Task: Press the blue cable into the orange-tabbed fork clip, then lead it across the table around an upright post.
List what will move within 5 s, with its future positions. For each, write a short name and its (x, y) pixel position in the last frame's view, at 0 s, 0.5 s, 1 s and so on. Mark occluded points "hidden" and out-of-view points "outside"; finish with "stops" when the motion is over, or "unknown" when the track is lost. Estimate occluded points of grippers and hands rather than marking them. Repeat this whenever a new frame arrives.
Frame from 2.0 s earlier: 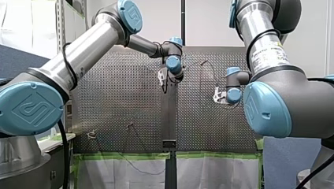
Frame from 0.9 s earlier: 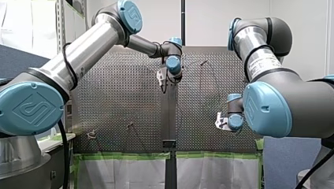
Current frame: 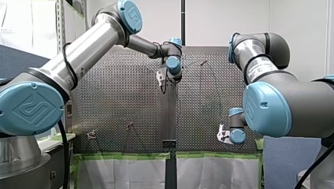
robot's left gripper: (178, 77) (177, 78) (177, 85) (179, 77) (184, 73) (187, 69) (191, 63) (196, 53) (198, 54) (194, 54) (192, 54)

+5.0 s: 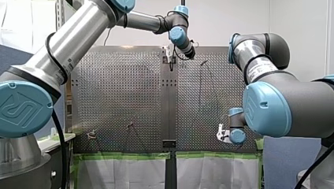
robot's left gripper: (192, 54) (191, 55) (185, 50) (176, 40) (171, 30) (165, 25) (162, 35) (164, 54) (162, 77) (155, 87) (148, 97)

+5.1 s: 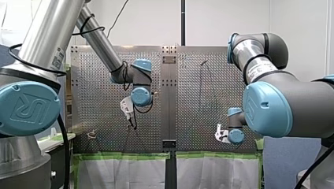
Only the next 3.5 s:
robot's left gripper: (147, 98) (145, 113) (142, 130) (147, 142) (146, 153) stops

